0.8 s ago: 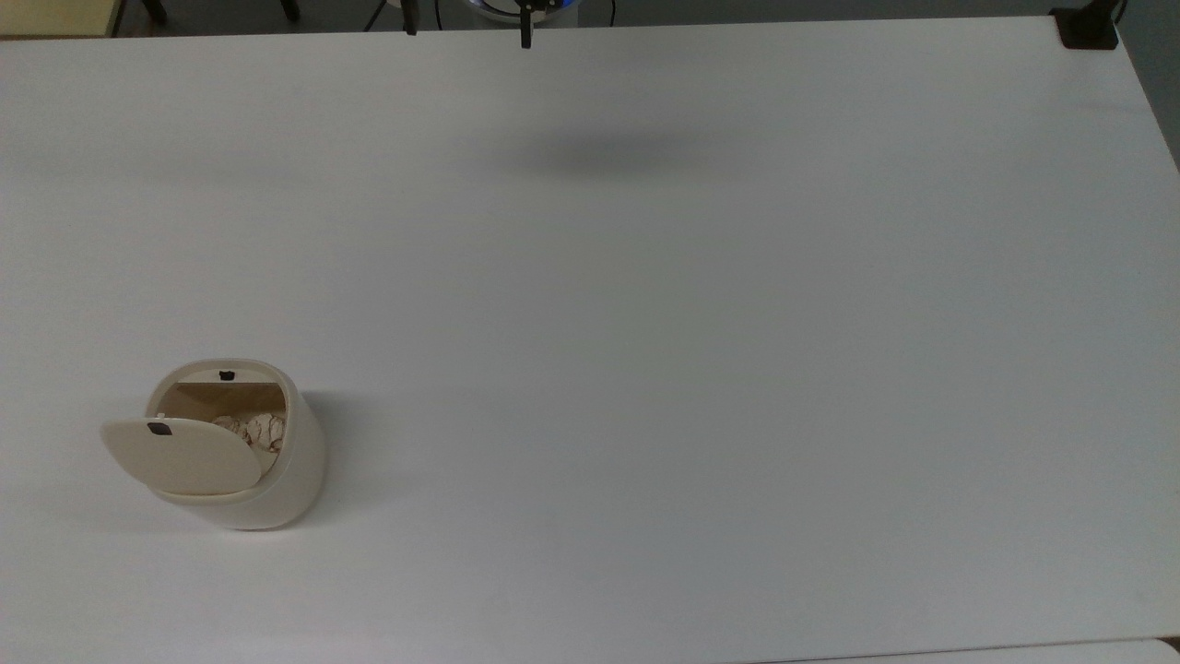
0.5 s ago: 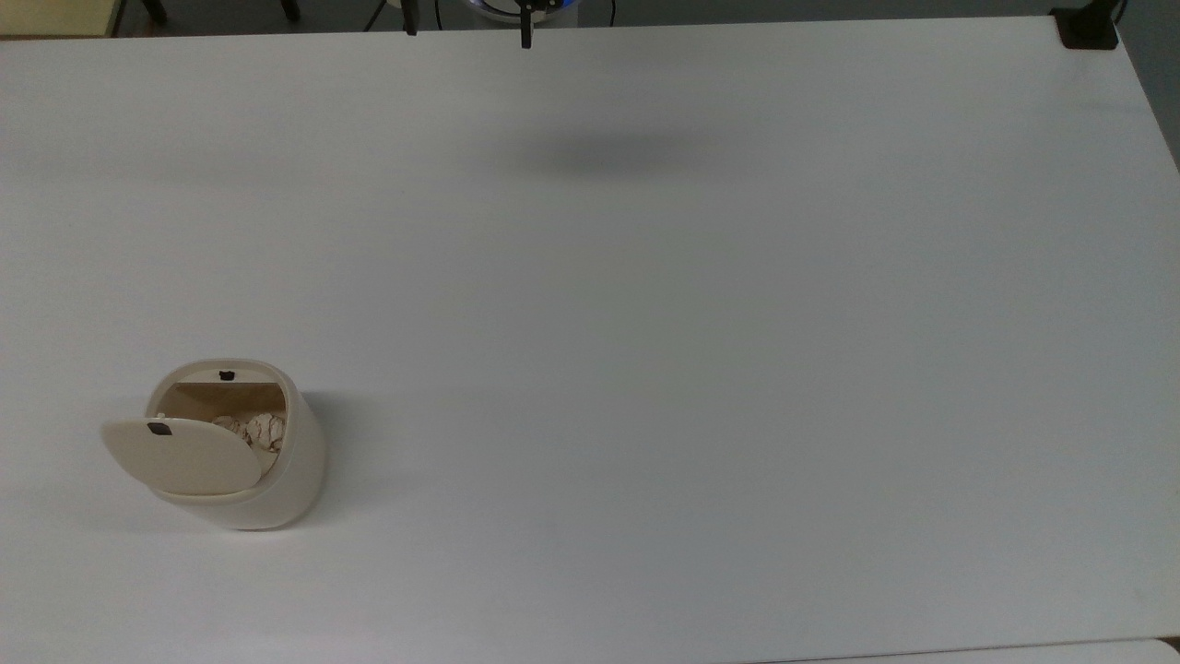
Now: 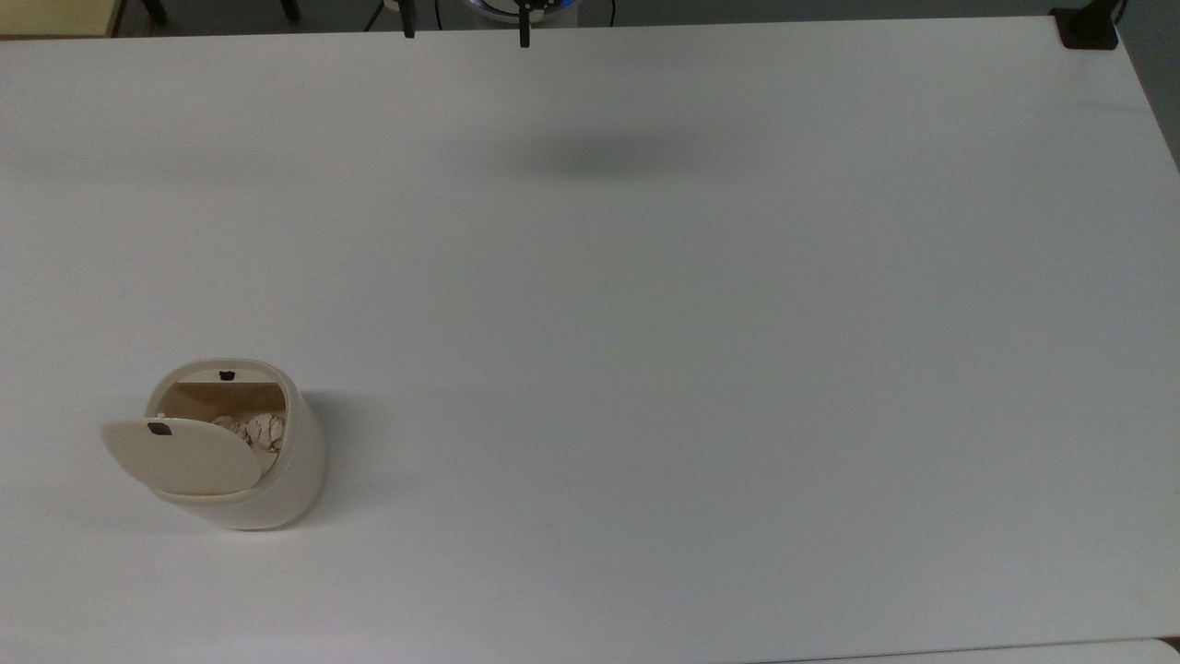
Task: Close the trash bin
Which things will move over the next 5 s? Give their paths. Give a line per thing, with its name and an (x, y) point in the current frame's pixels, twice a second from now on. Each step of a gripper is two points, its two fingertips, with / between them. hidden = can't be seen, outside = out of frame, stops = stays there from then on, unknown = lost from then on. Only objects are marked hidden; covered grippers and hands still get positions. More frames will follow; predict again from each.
beige trash bin lid: (183, 456) (183, 456) (183, 456) (183, 456) (183, 456) (183, 456) (183, 456) (183, 454) (191, 441) (206, 431) (213, 430)
gripper: (414, 34)/(518, 42) (356, 106)/(422, 114) (294, 248)/(295, 248) (157, 341)/(157, 342) (101, 396)/(101, 396) (124, 426)/(124, 427) (135, 436)/(135, 436) (135, 431)/(135, 432) (157, 412)/(157, 413) (182, 405)/(182, 406) (197, 394)/(197, 395)

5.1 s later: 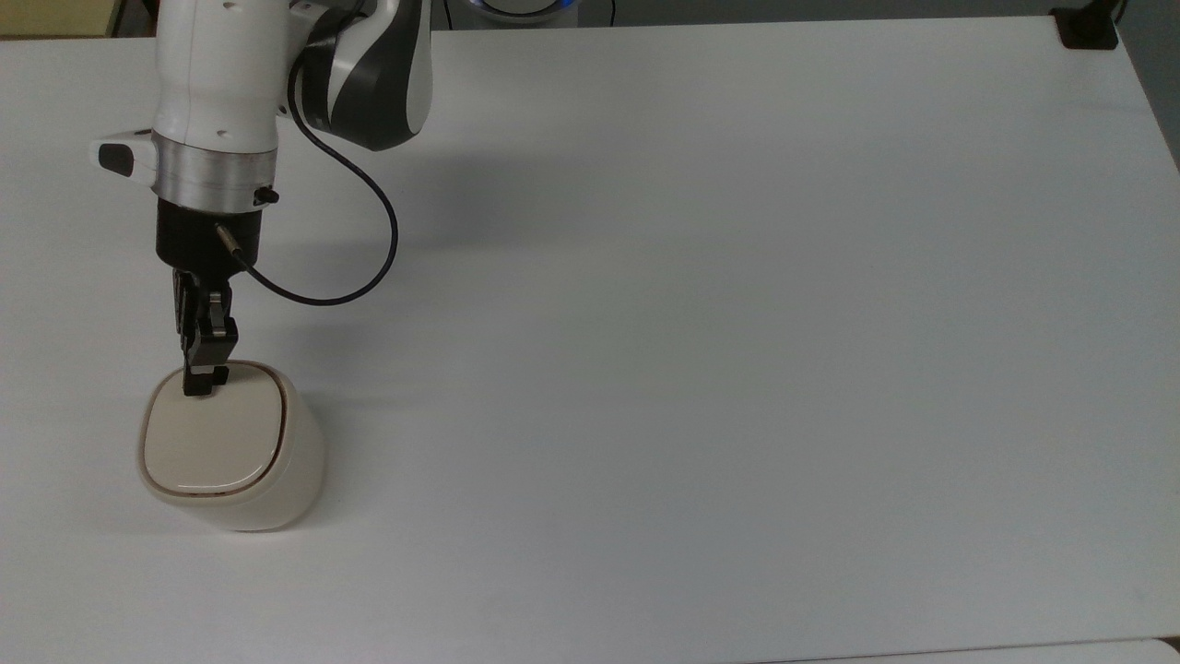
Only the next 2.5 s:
gripper: (198, 393)/(198, 394) (208, 391)/(208, 391) (206, 381)/(207, 382) (256, 231)/(257, 232) (379, 85)/(415, 115) (409, 49)/(501, 82)

